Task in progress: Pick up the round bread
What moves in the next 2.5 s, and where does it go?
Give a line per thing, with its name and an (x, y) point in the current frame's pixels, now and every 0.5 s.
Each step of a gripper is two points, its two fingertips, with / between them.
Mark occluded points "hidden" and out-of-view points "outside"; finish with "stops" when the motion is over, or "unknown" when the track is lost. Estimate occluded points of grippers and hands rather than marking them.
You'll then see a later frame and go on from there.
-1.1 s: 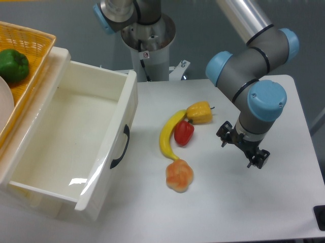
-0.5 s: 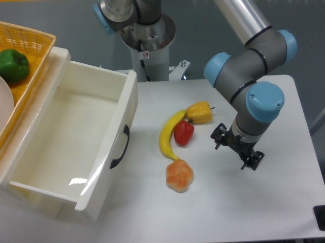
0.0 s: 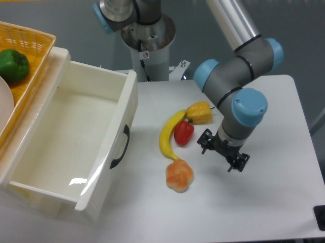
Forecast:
round bread roll: (179, 176) (179, 176) (179, 176) (179, 177) (187, 182) (210, 176)
gripper: (228, 167)/(204, 151) (210, 173)/(188, 157) (196, 176)/(175, 161) (187, 173)/(180, 168) (190, 174)/(189, 174) (216, 170)/(216, 170)

